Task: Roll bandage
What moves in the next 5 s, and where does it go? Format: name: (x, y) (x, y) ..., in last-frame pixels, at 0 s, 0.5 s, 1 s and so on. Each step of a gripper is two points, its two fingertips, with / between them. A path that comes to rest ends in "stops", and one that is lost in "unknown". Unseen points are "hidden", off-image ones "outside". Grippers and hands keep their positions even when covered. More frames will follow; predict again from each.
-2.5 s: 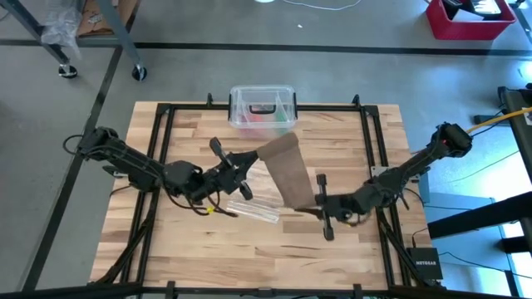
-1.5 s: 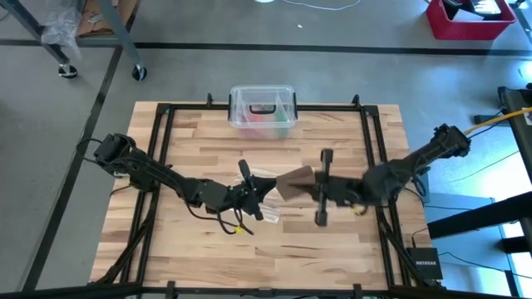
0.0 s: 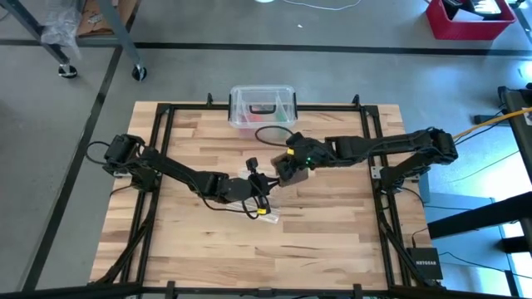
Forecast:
brown elastic bandage: (290, 170) (290, 170) (291, 174) (293, 185) (294, 195) (287, 187) (281, 177) (281, 178) (282, 178) (276, 185) (274, 179)
robot's left gripper: (281, 180)/(281, 180) (281, 179)/(281, 179) (280, 180)/(280, 180) (284, 190)/(284, 190) (279, 195)/(279, 195) (272, 179)/(272, 179) (263, 178)/(263, 178) (263, 178)/(263, 178) (263, 177)/(263, 177) (260, 191)/(260, 191) (254, 175)/(254, 175)
robot's right gripper: (275, 163)/(282, 157) (272, 159)/(279, 157) (275, 154)/(283, 153) (285, 145)/(291, 142) (308, 158)/(312, 149) (320, 163)/(321, 153) (301, 178)/(301, 166) (292, 186)/(291, 174) (290, 184)/(289, 180) (286, 184)/(286, 184) (282, 188)/(282, 188)

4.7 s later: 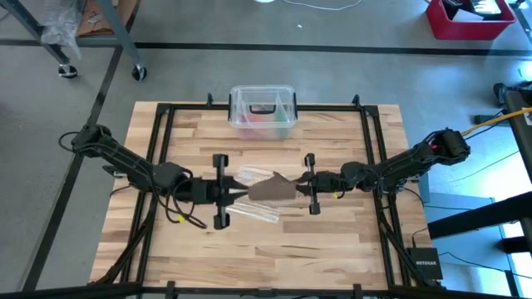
brown elastic bandage: (272, 189) (276, 173) (279, 183) (282, 181) (284, 179) (280, 173) (279, 171) (281, 172) (283, 174) hidden hidden
robot's left gripper: (254, 191)/(254, 191) (254, 169)/(254, 169) (258, 168)/(258, 168) (267, 172)/(267, 172) (268, 176)/(268, 176) (269, 178)/(269, 178) (269, 179)/(269, 179) (269, 179)/(269, 179) (269, 181)/(269, 181) (269, 185)/(269, 185) (269, 187)/(269, 187)
robot's right gripper: (284, 185)/(284, 185) (283, 199)/(283, 199) (285, 218)/(285, 217) (288, 223)/(288, 223) (283, 203)/(283, 202) (275, 168)/(275, 167) (274, 163)/(276, 154) (274, 159)/(279, 146) (276, 161)/(281, 150) (275, 181)/(278, 170) (297, 184)/(298, 172)

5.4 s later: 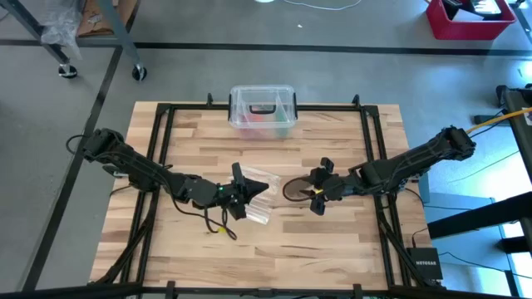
brown elastic bandage: hidden hidden hidden (306, 187) (307, 185) hidden hidden (323, 159) stops
clear plastic zip bag: (251, 194) (251, 194) (250, 194) (250, 194) (250, 194) (250, 194) (250, 194) (250, 194) (252, 195) (253, 197) (260, 186)
robot's left gripper: (269, 185)/(269, 185) (267, 165)/(267, 167) (267, 163)/(269, 174) (266, 162)/(268, 174) (265, 162)/(267, 174) (265, 163)/(266, 175) (262, 163)/(264, 175) (255, 162)/(258, 172) (256, 171)/(256, 177) (255, 174)/(255, 174) (261, 166)/(261, 166)
robot's right gripper: (300, 191)/(303, 180) (304, 186)/(307, 176) (302, 183)/(306, 172) (302, 198)/(303, 181) (305, 199)/(304, 185) (315, 183)/(316, 175) (312, 183)/(316, 167) (285, 185)/(290, 170) stops

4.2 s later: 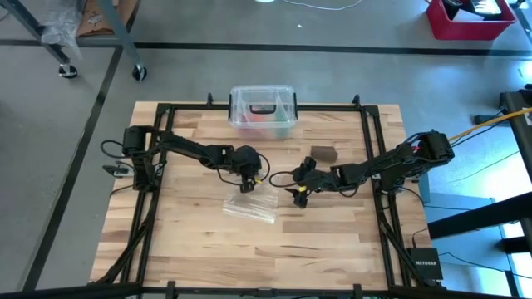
clear plastic zip bag: (253, 195) (255, 195) (264, 182) (270, 178) (271, 182) (272, 185) (273, 187) (275, 186) (279, 185) stops
robot's left gripper: (256, 175)/(256, 176) (261, 168)/(261, 168) (261, 167)/(261, 167) (264, 172)/(264, 172) (265, 171)/(265, 172) (267, 179)/(267, 179) (262, 167)/(263, 174) (279, 171)/(280, 181) (285, 177)/(286, 185) stops
robot's right gripper: (285, 188)/(289, 174) (291, 186)/(296, 171) (282, 188)/(285, 173) (279, 185)/(281, 172) (281, 180)/(281, 179) (282, 178)/(282, 177) (282, 179)/(282, 179) (279, 181)/(279, 181) stops

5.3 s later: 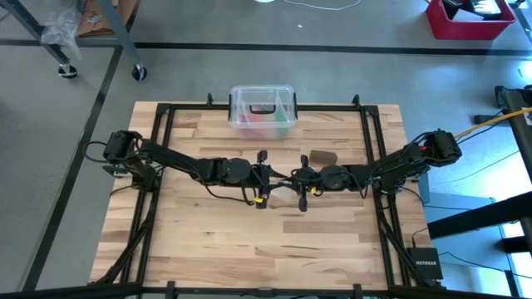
clear plastic zip bag: (280, 188) (279, 190) (281, 188) (282, 188) (285, 188) (290, 188) stops
robot's left gripper: (287, 179)/(287, 185) (287, 181)/(287, 182) (287, 181)/(287, 182) (287, 180)/(287, 182) (287, 181)/(287, 182) (283, 180)/(283, 182) (273, 180)/(273, 181) (267, 181)/(266, 182) (265, 177)/(265, 185) (269, 180)/(269, 189) (274, 183)/(273, 191)
robot's right gripper: (278, 183)/(278, 183) (278, 184)/(278, 183) (287, 185)/(288, 177) (286, 185)/(287, 179) (287, 180)/(287, 180) (295, 179)/(295, 179) (303, 179)/(303, 179) (304, 179)/(304, 179) (304, 180)/(304, 180) (295, 186)/(295, 186) (295, 183)/(295, 183)

